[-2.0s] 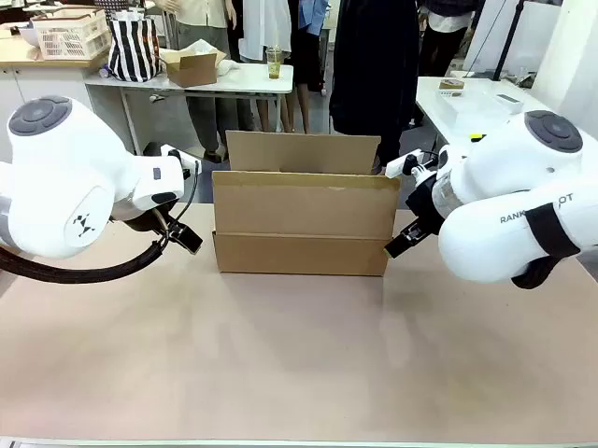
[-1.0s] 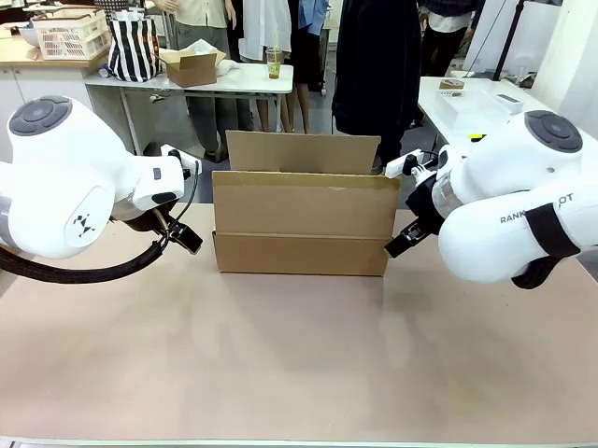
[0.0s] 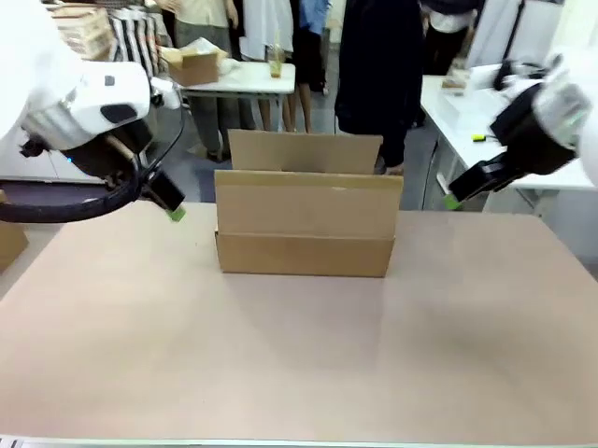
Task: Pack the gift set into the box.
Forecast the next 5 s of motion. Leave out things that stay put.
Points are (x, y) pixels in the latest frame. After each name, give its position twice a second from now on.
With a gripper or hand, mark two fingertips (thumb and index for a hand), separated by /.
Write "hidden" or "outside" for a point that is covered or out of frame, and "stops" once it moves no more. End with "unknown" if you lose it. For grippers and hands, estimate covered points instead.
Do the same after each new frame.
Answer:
yellow and black pen: (487, 136) (487, 136) (487, 136) (487, 136) (487, 136) (487, 136) (481, 134) (465, 129) hidden hidden hidden
hand on the left: (400, 175)/(392, 180) (398, 174)/(390, 179) (397, 174)/(389, 179) (397, 174)/(389, 179) (399, 174)/(391, 179) (458, 129)/(458, 136) (477, 132)/(479, 134) (462, 128)/(459, 133) (473, 88)/(479, 91) outside outside
robot's left gripper: (175, 215)/(136, 195) (186, 206)/(150, 188) (150, 137)/(159, 148) (131, 112)/(154, 150) (110, 103)/(143, 141) (159, 93)/(164, 133) (265, 107)/(225, 125) (265, 107)/(225, 125) (266, 113)/(224, 125) (293, 126)/(249, 134) (301, 151)/(257, 145)
robot's right gripper: (490, 185)/(448, 200) (487, 185)/(445, 194) (453, 165)/(444, 128) (456, 158)/(467, 95) (457, 160)/(462, 103) stops

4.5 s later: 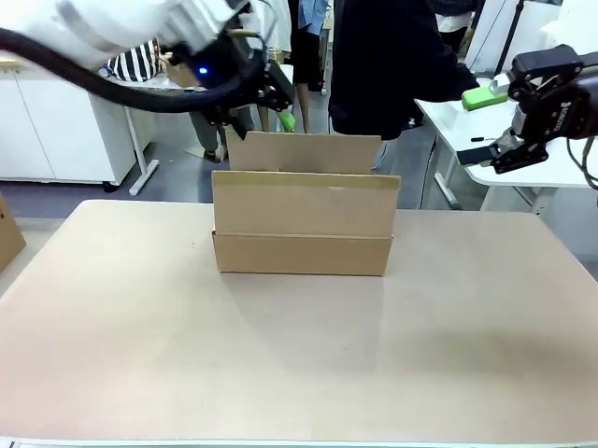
hand on the left: outside outside (484, 116)/(484, 123) (483, 125)/(486, 131) (481, 138)/(487, 140) (482, 97)/(488, 99) outside outside outside (463, 109)/(463, 114) (422, 156)/(413, 165)
robot's left gripper: (293, 126)/(249, 134) (301, 151)/(257, 145) (300, 175)/(258, 163) (286, 193)/(247, 176) (294, 202)/(256, 183) (299, 200)/(261, 182) (292, 203)/(255, 186) (272, 205)/(237, 187) (268, 205)/(232, 183) (250, 186)/(213, 163) (234, 177)/(197, 155)

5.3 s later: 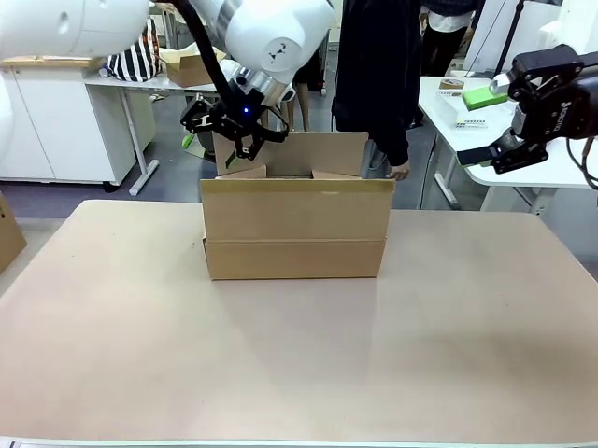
brown cardboard box: (295, 210) (295, 210) (295, 210) (295, 210) (294, 210) (287, 211) (282, 212) stops
white rectangular case: (508, 103) (508, 103) (508, 103) (505, 96) (489, 74) (478, 89) (469, 102) (470, 111) stops
hand on the left: (406, 175)/(398, 181) (399, 174)/(389, 179) (387, 173)/(379, 179) (380, 172)/(374, 179) (394, 172)/(385, 178) (394, 173)/(384, 180) (393, 174)/(384, 181) (393, 174)/(384, 181) (394, 174)/(385, 181) (394, 174)/(385, 181) (416, 165)/(408, 173)
hand on the right: outside (491, 48)/(500, 43) outside outside (476, 72)/(493, 66) (466, 89)/(484, 81) (458, 103)/(477, 93) (463, 101)/(480, 95) (465, 95)/(484, 90) (469, 88)/(483, 82) outside
robot's left gripper: (228, 167)/(189, 146) (229, 171)/(188, 152) (279, 192)/(239, 179) (288, 212)/(252, 196) (262, 212)/(227, 194) (241, 214)/(206, 192) (238, 195)/(203, 173) (223, 180)/(186, 159) (204, 171)/(164, 151) (200, 172)/(155, 164) (187, 180)/(141, 183)

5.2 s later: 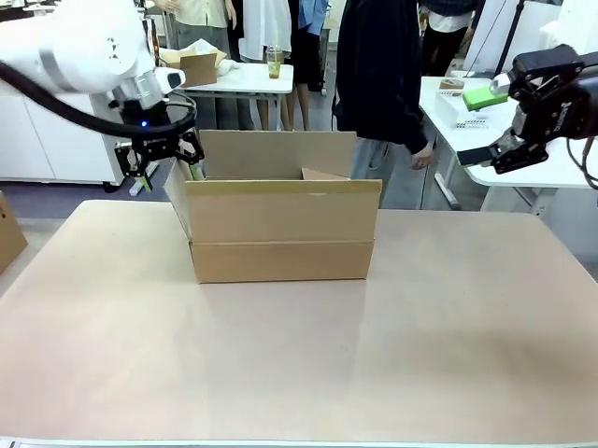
gray zippered pouch: (524, 135) (524, 135) (524, 135) (524, 135) (513, 125) (499, 88) (478, 81) (468, 102) hidden hidden hidden
hand on the left: (431, 160)/(423, 168) outside outside (521, 128)/(530, 129) (508, 125)/(516, 126) (494, 90)/(492, 99) (488, 77)/(485, 85) (479, 95)/(482, 99) outside outside outside
robot's left gripper: (193, 180)/(149, 188) (184, 187)/(144, 203) (183, 190)/(146, 209) stops
robot's right gripper: (459, 160)/(465, 103) (459, 160)/(465, 103) (459, 160)/(465, 103) (444, 160)/(441, 107) (320, 123)/(280, 104) (320, 123)/(280, 104) (314, 119)/(272, 108) (326, 130)/(281, 123) (343, 163)/(296, 170) (341, 173)/(295, 180) (324, 189)/(282, 197)

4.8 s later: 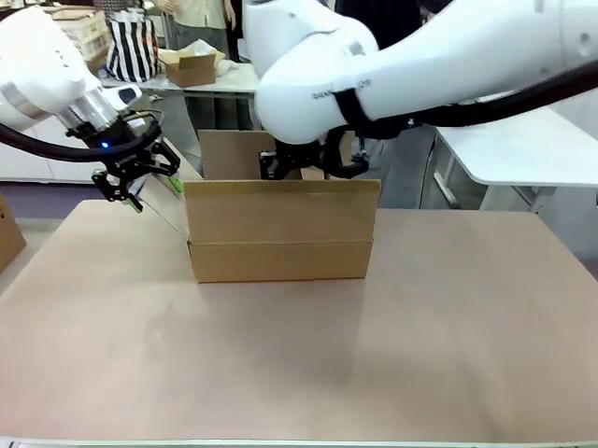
robot's right gripper: (327, 185)/(284, 192) (332, 190)/(292, 201) (345, 201)/(307, 211) (352, 200)/(314, 210) (365, 183)/(325, 194) (387, 166)/(345, 176) (392, 171)/(349, 178) (414, 179)/(371, 181) (416, 194)/(376, 188) stops

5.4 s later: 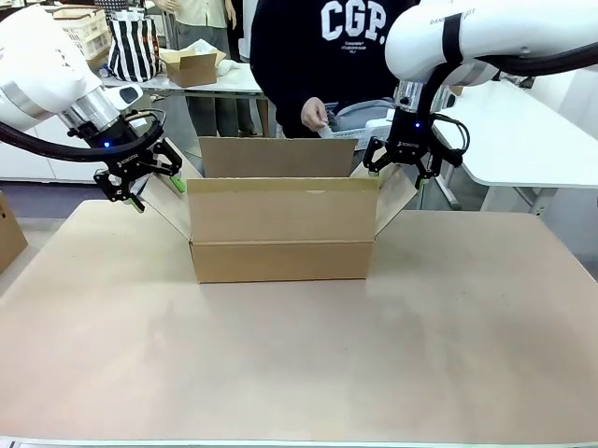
white plastic basket: (363, 133) (345, 126) (326, 112) (295, 93) (268, 91) (273, 132) (276, 173) (278, 200) hidden hidden hidden
gray zippered pouch: (366, 119) (353, 116) (337, 101) (309, 80) (285, 77) (285, 120) (286, 162) (288, 186) hidden hidden hidden
yellow and black pen: hidden (311, 125) (297, 109) (259, 91) (223, 93) (229, 135) (232, 160) hidden hidden hidden hidden
white marker with black cap: hidden hidden (291, 111) hidden hidden hidden (222, 161) hidden hidden hidden hidden
white rectangular case: (385, 129) (366, 128) (345, 117) (322, 96) (303, 93) (303, 138) (303, 164) hidden hidden hidden hidden
hand on the left: (327, 122)/(322, 130) (302, 117)/(297, 123) (279, 101)/(271, 105) (236, 73)/(224, 82) (196, 63)/(180, 75) (207, 114)/(194, 121) (215, 158)/(203, 164) (223, 185)/(211, 192) (232, 195)/(219, 203) (240, 161)/(232, 170) (254, 88)/(255, 103)
hand on the right: outside outside (378, 96)/(383, 103) (362, 74)/(370, 82) (348, 71)/(360, 79) (341, 115)/(354, 122) (340, 155)/(353, 161) (339, 182)/(352, 188) (332, 193)/(345, 200) (329, 159)/(337, 166) (327, 86)/(324, 96)

